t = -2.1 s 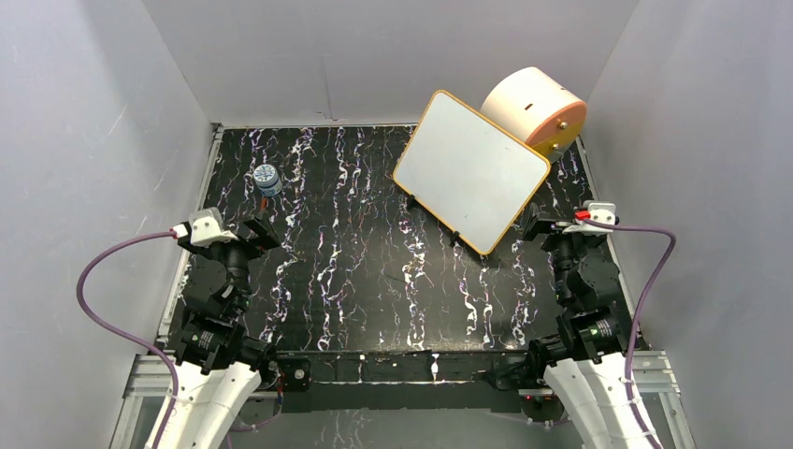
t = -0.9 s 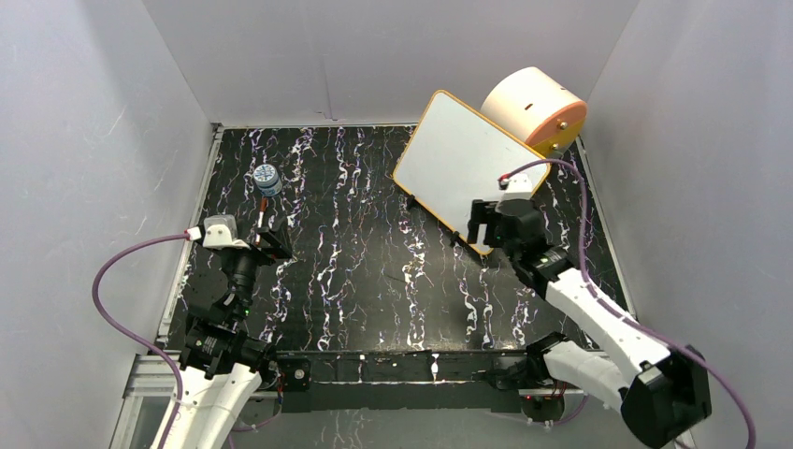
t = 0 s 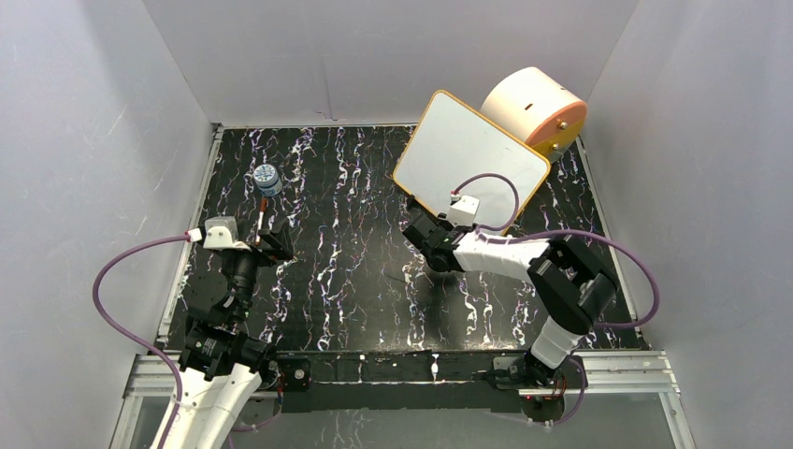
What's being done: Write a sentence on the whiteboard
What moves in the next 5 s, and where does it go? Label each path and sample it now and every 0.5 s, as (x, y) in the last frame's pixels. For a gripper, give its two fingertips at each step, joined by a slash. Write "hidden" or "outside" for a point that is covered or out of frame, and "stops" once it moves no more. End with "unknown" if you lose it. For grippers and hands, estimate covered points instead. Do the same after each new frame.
yellow-framed whiteboard: (471, 172) (471, 172) (463, 174) (452, 177) (414, 196) (394, 205) (385, 206) stops
robot's left gripper: (244, 218)/(285, 216) (245, 218)/(286, 216) (245, 218)/(286, 216) (248, 218)/(289, 216) (247, 219)/(288, 217) (242, 220)/(284, 215) (244, 224)/(285, 218) (232, 223)/(270, 211) stops
robot's right gripper: (447, 241)/(464, 246) (450, 237)/(464, 243) (457, 232)/(460, 233) (460, 243)/(461, 243) (443, 256)/(445, 256) (430, 257)/(431, 256) (419, 263)/(433, 253) (418, 256)/(443, 241) (430, 253)/(460, 238) (438, 251)/(469, 238) (439, 251)/(471, 238)

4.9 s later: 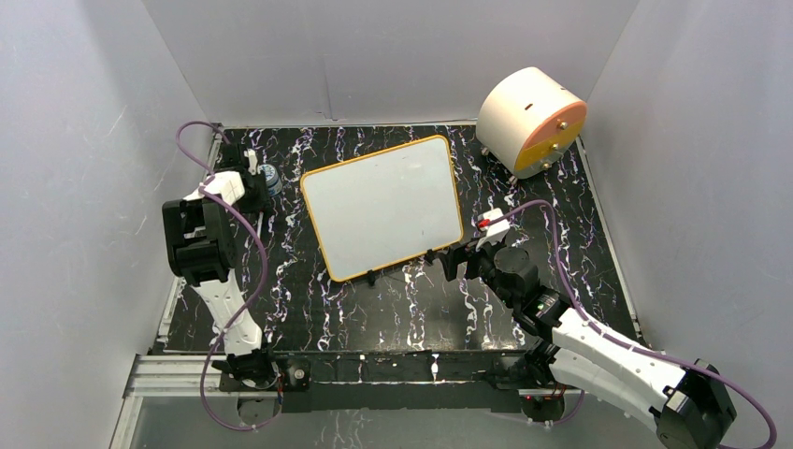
white marker pen: (260, 223) (264, 226) (270, 224) (283, 211) (321, 231) (352, 232) (384, 235) (405, 238) (402, 226) stops
red marker cap: hidden hidden hidden (270, 179) (309, 195) (337, 201) (368, 207) (386, 211) (379, 202) stops
robot's left gripper: (256, 211)/(266, 209) (261, 214)/(265, 213) (260, 199)/(264, 197) (273, 185)/(276, 183) (315, 203)/(317, 201) (343, 208)/(344, 206) (374, 213)/(375, 211) (390, 215)/(391, 213) (385, 205)/(386, 202) stops
robot's right gripper: (439, 251)/(471, 238) (440, 252)/(471, 239) (436, 255)/(467, 240) (428, 248)/(457, 232) (419, 245)/(445, 225) (410, 240)/(433, 222) (403, 233)/(423, 217) (402, 227)/(418, 217) (399, 228)/(410, 222) (400, 224)/(405, 220) (405, 222)/(407, 221)

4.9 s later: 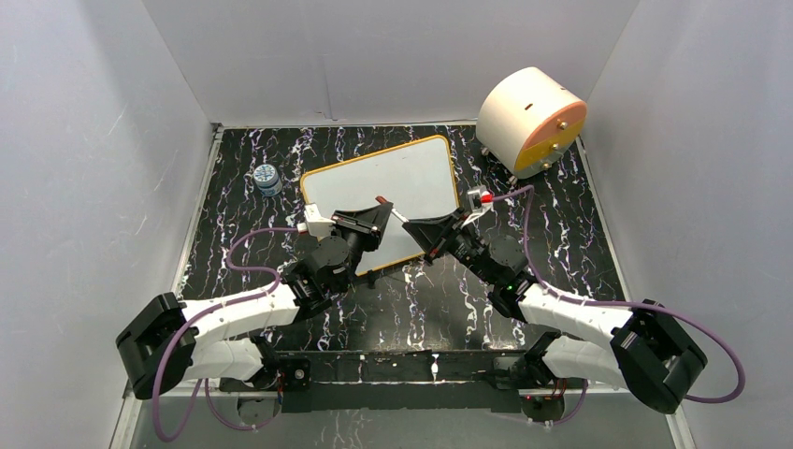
white marker pen: (406, 222) (410, 228) (414, 234) (413, 233) (414, 241) (413, 245) (410, 246) (408, 247) stops
red marker cap: (382, 201) (385, 211) (389, 222) (387, 223) (388, 233) (388, 239) hidden hidden hidden hidden hidden
robot's left gripper: (389, 204)/(389, 202) (387, 211)/(392, 205) (352, 197)/(380, 198) (348, 207)/(377, 231) (372, 217)/(388, 247) (388, 228)/(394, 243) (392, 235)/(393, 240) (393, 238)/(394, 241) (389, 238)/(389, 241) stops
robot's right gripper: (404, 222)/(406, 221) (407, 230)/(409, 228) (412, 235)/(414, 233) (410, 231)/(412, 230) (411, 241)/(414, 240) (409, 245)/(411, 244) (407, 245)/(409, 244) (408, 244)/(410, 242) (402, 248)/(407, 245) stops

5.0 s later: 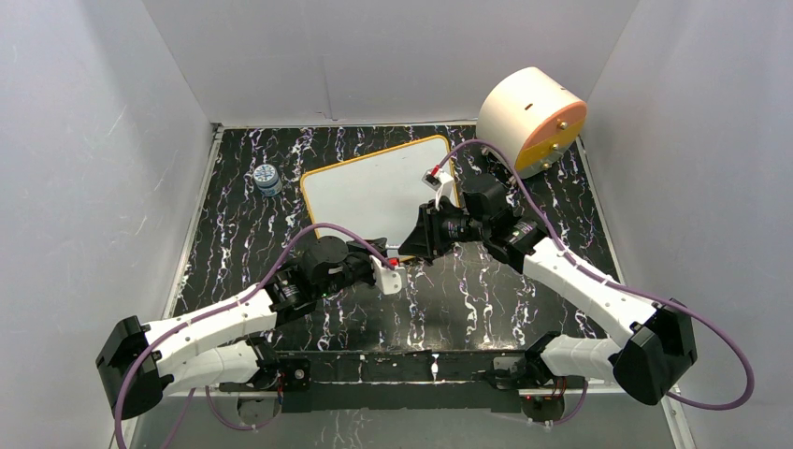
white marker pen: (403, 248) (403, 247) (408, 246) (416, 243) (435, 233) (454, 223) (465, 221) (471, 223) stops
robot's left gripper: (387, 241)/(388, 244) (387, 240)/(388, 244) (391, 236)/(392, 239) (378, 230)/(379, 233) (352, 195)/(355, 198) (281, 164)/(284, 165) (263, 194)/(266, 194) (270, 223)/(273, 222) (271, 231)/(278, 229) (259, 225)/(283, 219) (256, 188)/(285, 181)
robot's right gripper: (397, 250)/(402, 247) (399, 246)/(400, 245) (406, 244)/(408, 243) (418, 245)/(419, 243) (432, 233)/(434, 231) (457, 224)/(459, 223) (466, 220)/(469, 218) (471, 224)/(474, 222) stops

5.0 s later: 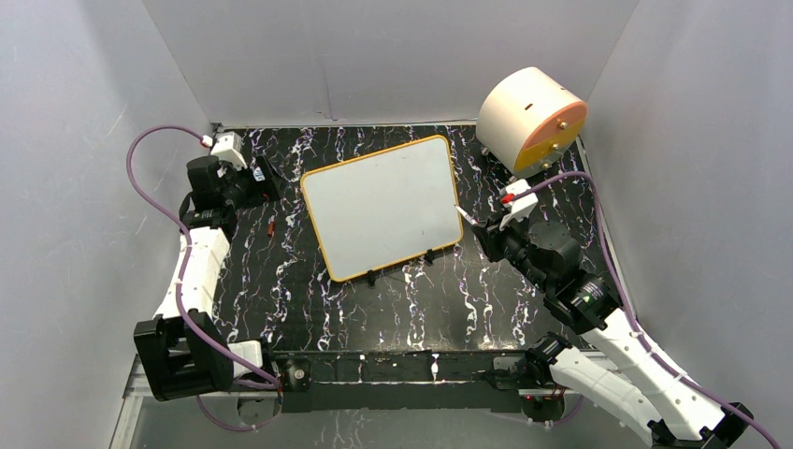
yellow-framed whiteboard: (382, 207) (382, 207) (382, 207) (382, 207) (390, 208) (402, 210) (405, 210) stops
white marker pen: (473, 223) (473, 223) (470, 226) (465, 227) (457, 231) (442, 219) (414, 217) (394, 218) (386, 217) (372, 213) (368, 213)
robot's left gripper: (256, 187)/(285, 181) (278, 171)/(295, 169) (304, 176)/(311, 176) (316, 178)/(317, 179) (324, 184)/(324, 185) (338, 187)/(338, 188) (340, 188)/(341, 189) stops
robot's right gripper: (473, 224)/(476, 222) (473, 224)/(476, 222) (469, 226)/(472, 224) (464, 228)/(467, 226) (456, 231)/(459, 229) (441, 220)/(443, 218) (412, 216)/(415, 214) (391, 216)/(394, 214) (387, 216)/(390, 214) (371, 210)/(374, 208) (372, 210)/(374, 207)

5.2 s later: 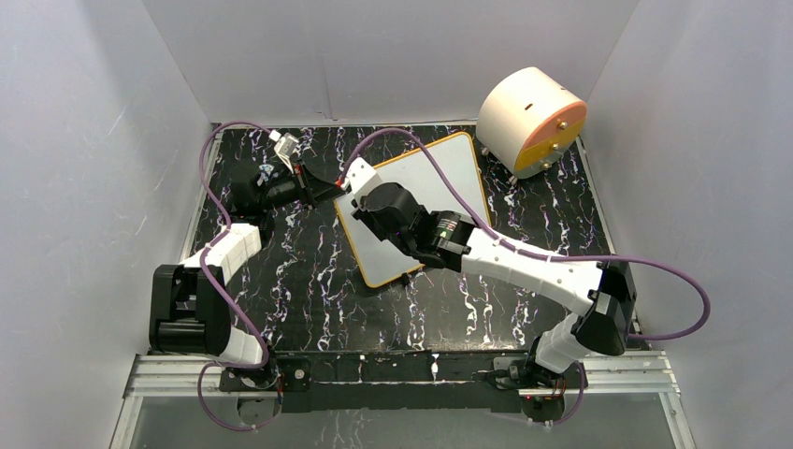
robot's right gripper: (370, 210)/(373, 208) (368, 209)/(370, 207) (367, 210)/(369, 207) (366, 210)/(369, 208) (366, 210)/(368, 207) (363, 209)/(366, 207) (359, 212)/(362, 209) (362, 216)/(364, 214) (366, 217)/(369, 214) (371, 220)/(373, 218) (368, 227)/(370, 224)

